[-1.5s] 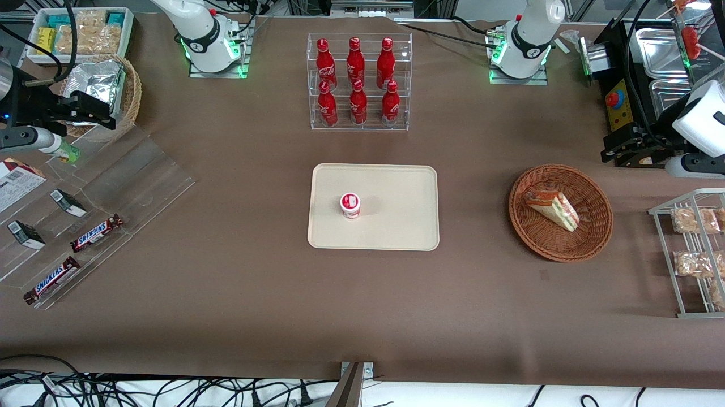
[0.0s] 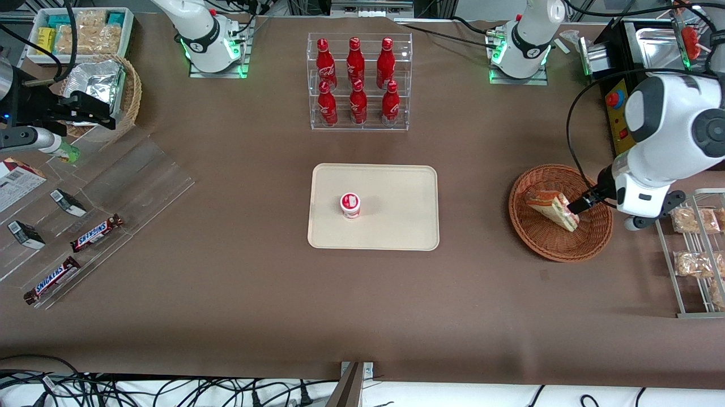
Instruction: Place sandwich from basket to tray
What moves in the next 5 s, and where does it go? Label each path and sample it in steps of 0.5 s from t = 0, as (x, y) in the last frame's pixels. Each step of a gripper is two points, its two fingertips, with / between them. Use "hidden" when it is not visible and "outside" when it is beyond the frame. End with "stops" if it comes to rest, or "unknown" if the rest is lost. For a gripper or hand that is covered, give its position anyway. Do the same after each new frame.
wrapped triangular sandwich: (553, 209) (553, 209) (553, 209) (553, 209) (553, 209) (544, 207) (535, 205) (510, 203) (463, 200) (417, 198) (409, 199)
gripper: (571, 208)/(599, 190) (558, 212)/(580, 191) (550, 214)/(568, 192) (545, 214)/(562, 193) (547, 212)/(557, 198) (566, 208)/(570, 203) (557, 204)/(563, 201) (496, 186)/(504, 185) (435, 181)/(442, 181) (407, 183)/(414, 183) (404, 189)/(411, 190)

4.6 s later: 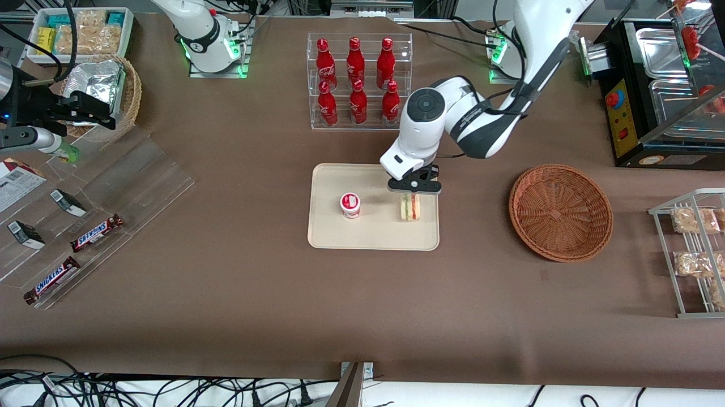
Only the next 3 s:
gripper: (406, 184)/(413, 184) (405, 190)/(411, 191) (401, 193)/(413, 193) (403, 206)/(435, 201) (446, 215)/(480, 203) (519, 191)/(558, 181) (581, 175)/(622, 170)

